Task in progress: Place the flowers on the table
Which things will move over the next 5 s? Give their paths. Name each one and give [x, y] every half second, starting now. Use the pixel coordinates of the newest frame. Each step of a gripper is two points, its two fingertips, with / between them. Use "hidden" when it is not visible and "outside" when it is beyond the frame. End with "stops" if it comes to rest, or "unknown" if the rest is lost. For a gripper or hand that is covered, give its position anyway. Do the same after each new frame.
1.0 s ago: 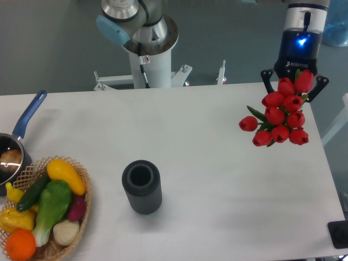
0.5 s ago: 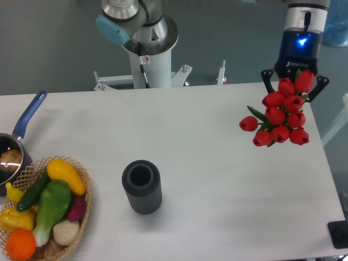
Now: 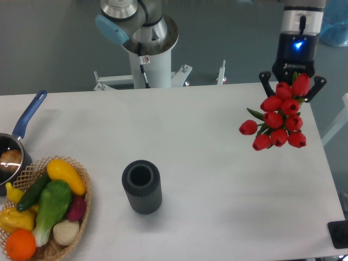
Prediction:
red tulip bouquet: [280, 114] [270, 127] [251, 144] [234, 159] [224, 169] [220, 176] [220, 179] [225, 184] stops
gripper: [293, 117]/[280, 116] [284, 121]/[271, 120] [264, 137]/[252, 135] [244, 155]/[234, 153] [237, 164]/[227, 161] [233, 169]/[223, 166] [235, 171]/[222, 167] [239, 171]/[220, 166] [248, 170]/[218, 162] [275, 165]/[239, 160] [298, 131]/[260, 126]

